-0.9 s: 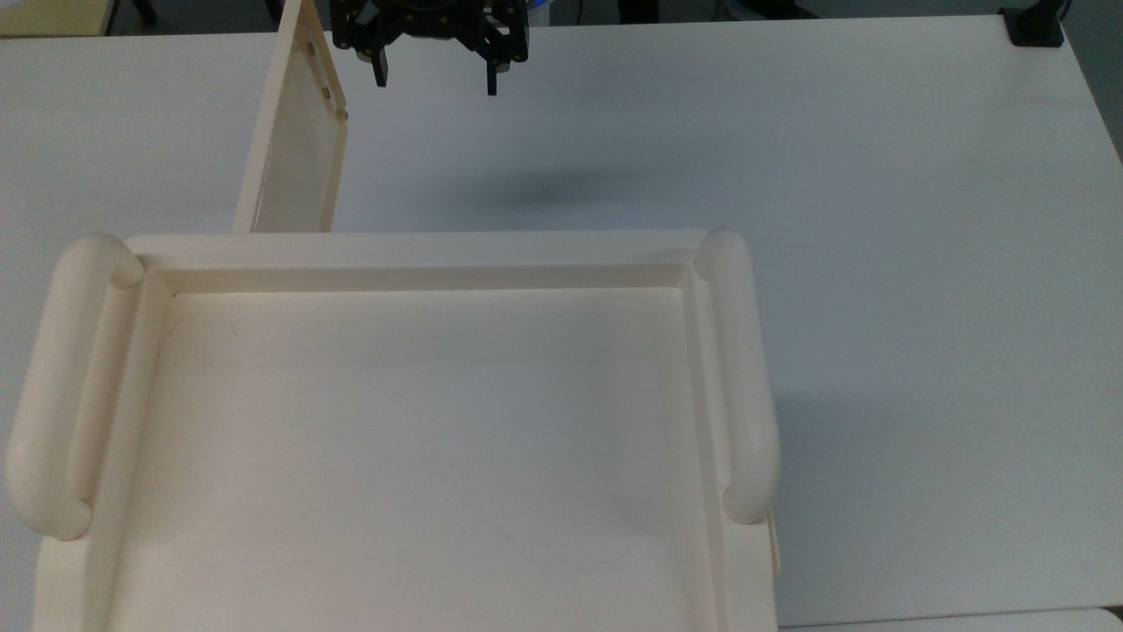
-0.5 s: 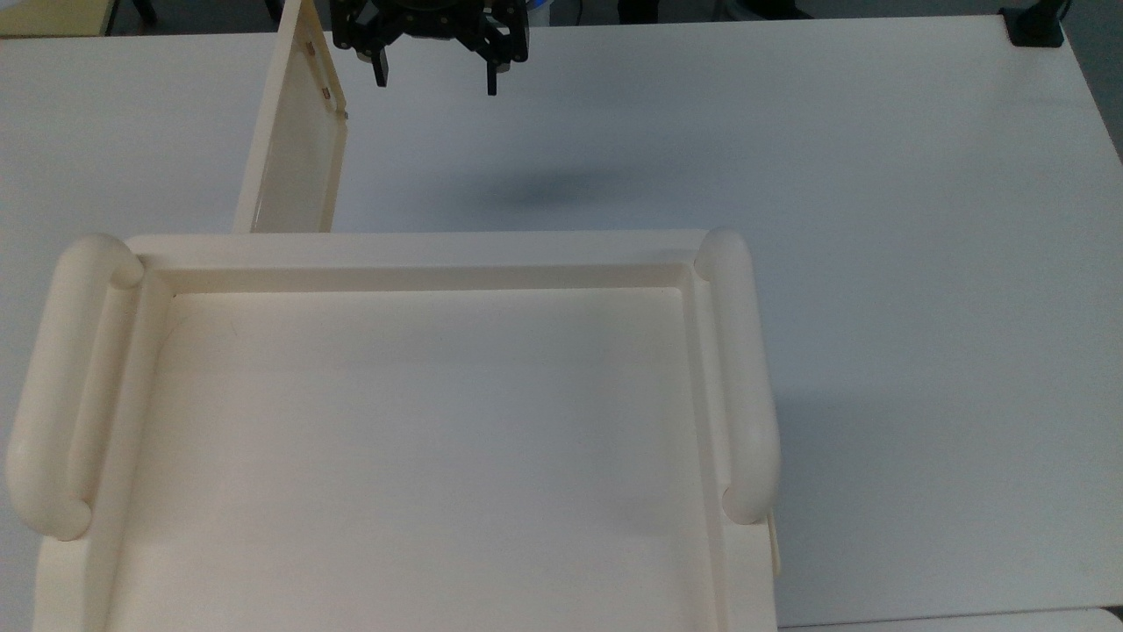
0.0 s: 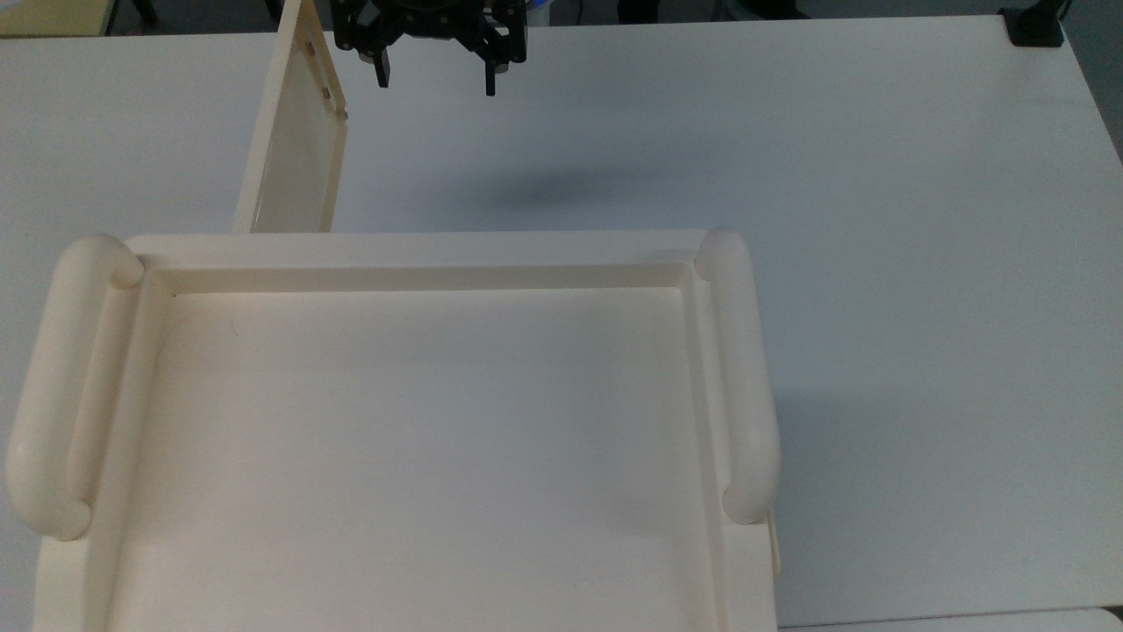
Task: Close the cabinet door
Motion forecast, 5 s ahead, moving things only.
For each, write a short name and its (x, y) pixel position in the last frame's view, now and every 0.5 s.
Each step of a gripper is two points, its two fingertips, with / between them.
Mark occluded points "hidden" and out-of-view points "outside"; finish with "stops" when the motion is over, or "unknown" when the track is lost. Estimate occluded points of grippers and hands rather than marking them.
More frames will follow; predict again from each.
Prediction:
cream cabinet door: (291, 169) (291, 169) (291, 169) (291, 169) (291, 169) (291, 169) (331, 175) (407, 210) (442, 241) hidden hidden
gripper: (393, 83)/(488, 91) (430, 95)/(453, 96) (436, 66)/(438, 66) outside outside (206, 8)/(207, 8) (312, 62)/(313, 62) (394, 148)/(394, 148) (403, 232)/(405, 232) (392, 251)/(393, 252) (408, 258)/(409, 258)

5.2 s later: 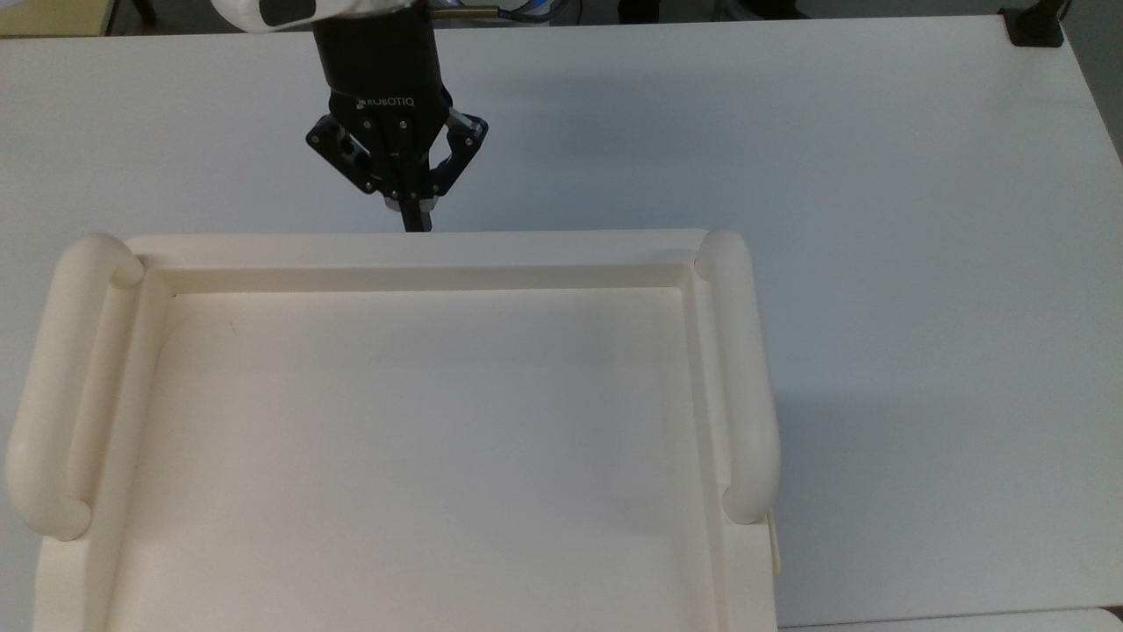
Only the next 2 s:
gripper: (420, 240)/(422, 240) (413, 147)/(415, 147) (416, 96)/(435, 98) (396, 72)/(447, 75) (364, 64)/(463, 71)

